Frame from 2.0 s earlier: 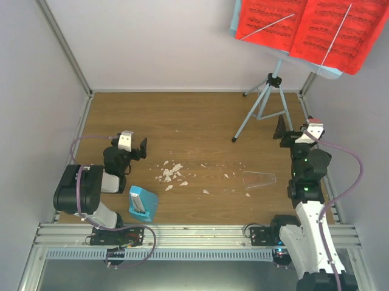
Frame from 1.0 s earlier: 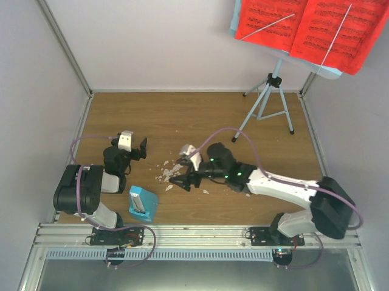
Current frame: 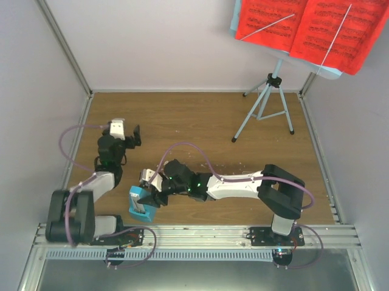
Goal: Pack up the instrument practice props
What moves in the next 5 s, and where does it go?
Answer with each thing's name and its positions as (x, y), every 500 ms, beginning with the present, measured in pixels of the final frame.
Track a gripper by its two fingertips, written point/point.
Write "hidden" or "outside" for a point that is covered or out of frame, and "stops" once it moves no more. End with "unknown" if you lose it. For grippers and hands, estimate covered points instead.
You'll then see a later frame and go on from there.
blue metronome: (143, 204) (161, 190) (186, 172) (195, 168) stops
robot's left gripper: (116, 125)/(138, 126) (115, 121)/(135, 116) (131, 133)/(149, 136) (137, 133)/(153, 140) (139, 121)/(157, 126) (163, 123)/(181, 131) (153, 115)/(174, 122) (150, 115)/(172, 121) (147, 114)/(169, 121) stops
robot's right gripper: (138, 202)/(140, 187) (145, 193)/(149, 182) (185, 166)/(193, 158) (193, 163)/(203, 153) (202, 158)/(221, 145) (196, 169)/(212, 153) (189, 168)/(205, 152) (186, 161)/(203, 147) (187, 161)/(203, 147) (189, 162)/(204, 150) (190, 163)/(204, 153)

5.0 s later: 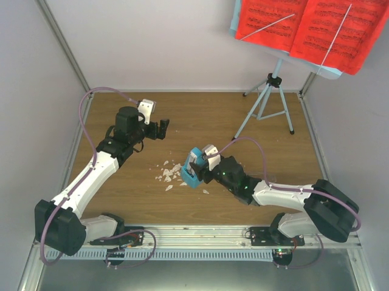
robot's left gripper: (147, 115)/(169, 121) (148, 115)/(169, 121) (149, 115)/(170, 122) (149, 115)/(171, 122) (150, 115)/(172, 123) (161, 126)/(180, 143) (176, 160)/(187, 176) (180, 157)/(191, 175) (184, 150)/(194, 167) (189, 151)/(195, 163) (190, 154)/(194, 162)
robot's right gripper: (191, 163)/(204, 153) (191, 163)/(202, 154) (191, 162)/(202, 154) (191, 163)/(202, 154) (189, 165)/(207, 152) (214, 146)/(236, 136) (227, 149)/(247, 146) (226, 154)/(244, 151) (225, 156)/(243, 153) stops

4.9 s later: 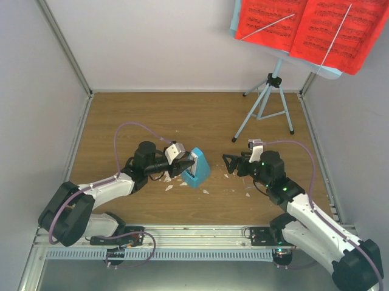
robot's left gripper: (190, 154)/(194, 162) (187, 150)/(196, 166) (170, 154)/(180, 162) (179, 169)/(184, 173) (184, 164)/(188, 167) (183, 166)/(187, 169) (184, 166)/(188, 170) (185, 174)/(189, 178) (181, 166)/(189, 175) (172, 117)/(190, 132) (159, 120)/(179, 131)
robot's right gripper: (224, 156)/(242, 153) (224, 156)/(242, 153) (222, 161)/(236, 161) (216, 172)/(224, 173) (213, 173)/(219, 174) (210, 171)/(214, 172) (208, 170)/(213, 171) (205, 166)/(211, 167) (205, 161)/(214, 161) (226, 156)/(242, 158) (245, 165)/(261, 176)

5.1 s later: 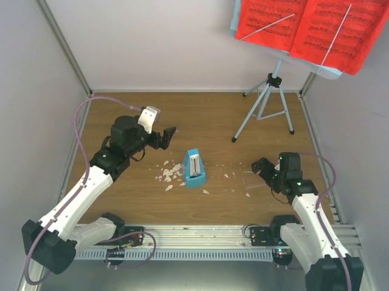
clear plastic metronome cover: (258, 179) (258, 179) (258, 179) (258, 179) (258, 179) (259, 182) (259, 180) (260, 175) (248, 168) (240, 164) (236, 162)
robot's left gripper: (154, 118)/(175, 129) (151, 116)/(173, 126) (150, 116)/(172, 127) (150, 117)/(172, 127) (150, 117)/(172, 127) (150, 117)/(172, 127) (150, 117)/(172, 127) (151, 117)/(173, 127) (166, 125)/(186, 138) (214, 168)/(225, 186) (217, 161)/(226, 173)
robot's right gripper: (253, 165)/(268, 179) (265, 175)/(275, 188) (268, 181)/(272, 187) (267, 182)/(270, 187) (267, 182)/(270, 186) (268, 183)/(269, 184) (268, 183)/(269, 184) (269, 179)/(270, 180) (260, 164)/(260, 164) (247, 160)/(247, 160) (246, 159)/(246, 159)

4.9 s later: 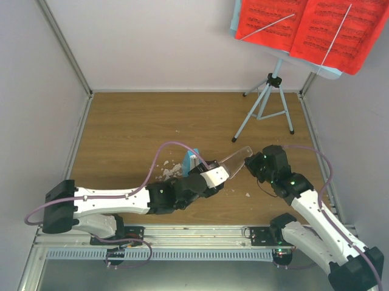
clear plastic metronome cover: (236, 162) (236, 161) (234, 160) (234, 161) (233, 162) (232, 164) (231, 157) (225, 147) (221, 143) stops
robot's left gripper: (216, 161)/(225, 175) (219, 161)/(226, 171) (222, 159)/(226, 165) (223, 158)/(225, 163) (224, 160)/(224, 160) (223, 161)/(223, 162) (219, 152)/(220, 153) (210, 150)/(210, 150) (204, 147)/(205, 147) stops
robot's right gripper: (246, 159)/(246, 160) (245, 159)/(245, 159) (243, 158)/(244, 158) (243, 159)/(243, 159) (242, 159)/(243, 160) (241, 153)/(249, 165) (252, 146)/(265, 157) (245, 143)/(252, 140) (238, 144)/(239, 139) (227, 141)/(224, 132) (223, 139)/(220, 131)

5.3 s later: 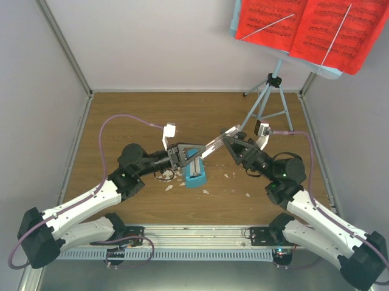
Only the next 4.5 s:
clear plastic metronome cover: (220, 142) (221, 145) (226, 150) (229, 159) (231, 163) (232, 164) (230, 165) (222, 166) (214, 167) (206, 166)
robot's left gripper: (204, 147)/(204, 147) (205, 149)/(205, 149) (188, 153)/(197, 158) (180, 181)/(193, 183) (181, 180)/(195, 183) (189, 180)/(201, 184) (183, 172)/(198, 177) (169, 129)/(185, 136) (153, 108)/(173, 118) (150, 111)/(171, 120)
robot's right gripper: (224, 138)/(221, 131) (225, 139)/(223, 133) (230, 143)/(235, 138) (229, 155)/(237, 150) (233, 157)/(241, 152) (232, 158)/(241, 154) (229, 159)/(239, 154) (211, 167)/(222, 159) (200, 166)/(211, 156) (195, 168)/(205, 157)

